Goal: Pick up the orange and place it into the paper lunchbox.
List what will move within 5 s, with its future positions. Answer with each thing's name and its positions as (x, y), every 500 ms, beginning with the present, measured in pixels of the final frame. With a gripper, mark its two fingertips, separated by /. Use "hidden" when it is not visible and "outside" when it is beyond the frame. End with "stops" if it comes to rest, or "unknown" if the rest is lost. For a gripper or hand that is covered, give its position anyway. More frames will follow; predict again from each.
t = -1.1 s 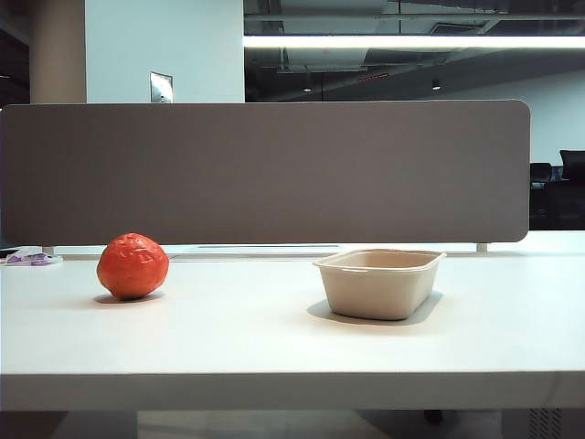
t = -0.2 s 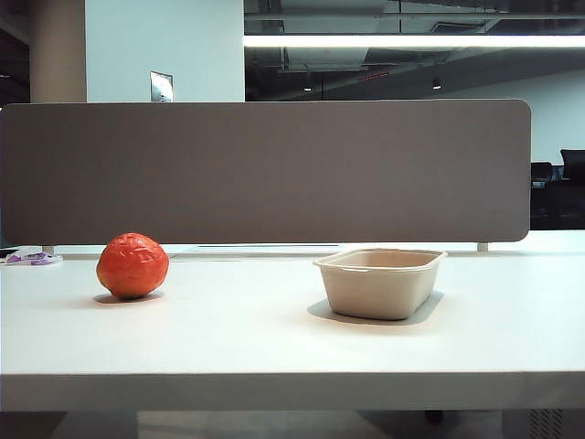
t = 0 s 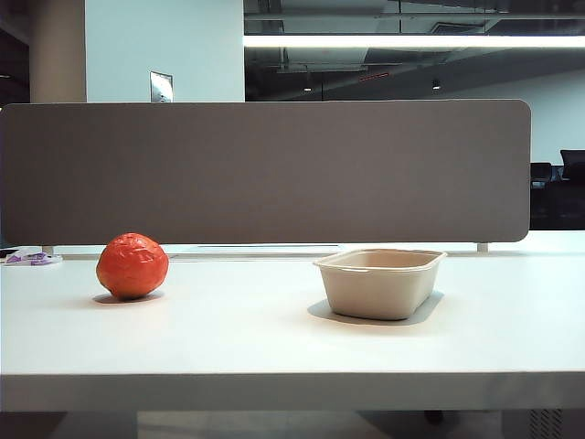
wrinkled red-orange fruit: (133, 266) (133, 266) (133, 266) (133, 266) (149, 250) (180, 218) (241, 184) (343, 182) (371, 254) (377, 268) (379, 270)
robot's left gripper: outside (15, 6)/(17, 6) (71, 13)/(73, 12) (108, 151)/(165, 145) (124, 242)/(177, 242) (166, 216)/(199, 209) (203, 183)/(235, 173) (348, 175)/(388, 161) (366, 229)/(417, 219) (315, 137)/(317, 136) (265, 124)/(266, 124)
robot's right gripper: outside outside outside outside outside outside (532, 5)/(532, 5) (573, 1)/(573, 1) outside outside (572, 66)/(572, 66)

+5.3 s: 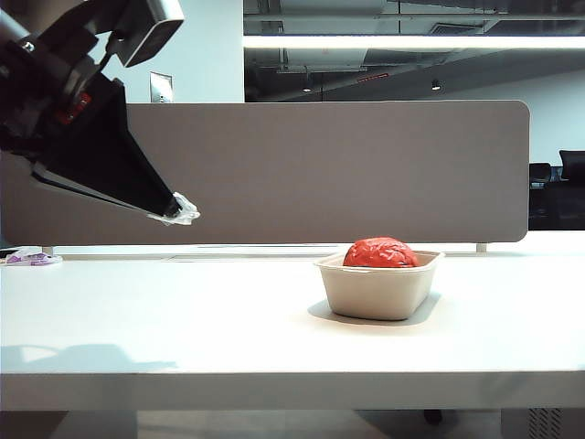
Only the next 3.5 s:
robot's left gripper: (191, 187)/(192, 187) outside outside outside stops

